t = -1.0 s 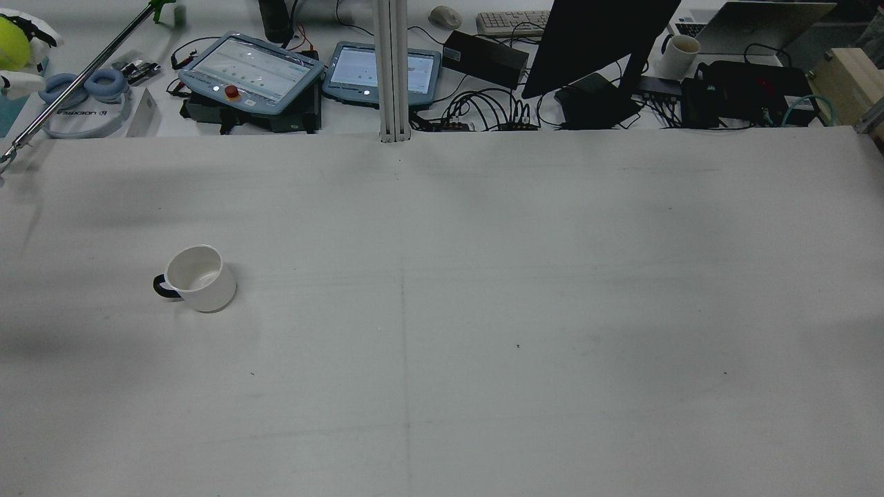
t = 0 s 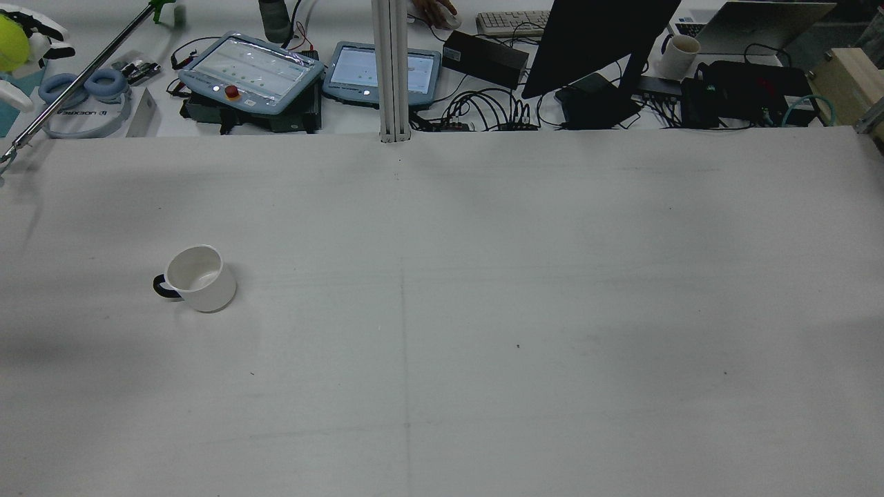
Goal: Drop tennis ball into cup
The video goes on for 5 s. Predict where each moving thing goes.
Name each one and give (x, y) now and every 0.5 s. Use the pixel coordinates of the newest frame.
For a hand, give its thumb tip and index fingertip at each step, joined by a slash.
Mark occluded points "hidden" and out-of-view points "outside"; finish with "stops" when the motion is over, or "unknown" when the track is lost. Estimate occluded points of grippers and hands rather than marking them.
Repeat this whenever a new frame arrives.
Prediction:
yellow tennis ball: (1, 44) (0, 42) (0, 40) (0, 40) (0, 38) (0, 37) (0, 37) (0, 40) (2, 56) (31, 110) (69, 152)
left hand (black and white robot hand): (29, 108)/(73, 52) (23, 109)/(76, 56) (20, 108)/(51, 44) (20, 108)/(53, 37) (17, 108)/(55, 36) (14, 105)/(57, 34) (17, 110)/(58, 33) (15, 111)/(59, 35) (8, 116)/(65, 51) (34, 163)/(100, 104) (74, 201)/(140, 145)

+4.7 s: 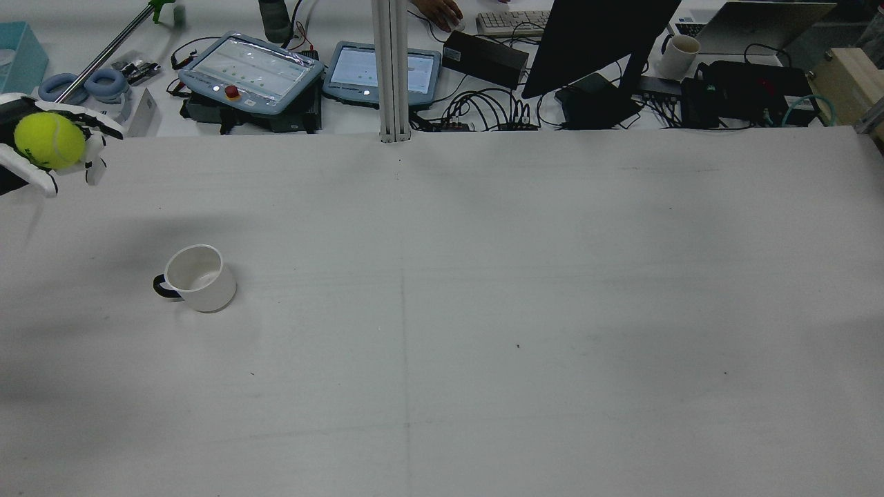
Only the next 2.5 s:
yellow tennis ball: (50, 141) (81, 158) (112, 175) (143, 198) (172, 236) (201, 275)
left hand (black and white robot hand): (54, 193)/(122, 135) (87, 206)/(151, 151) (119, 218)/(181, 167) (139, 219)/(200, 170) (123, 185)/(188, 131) (107, 150)/(176, 92)

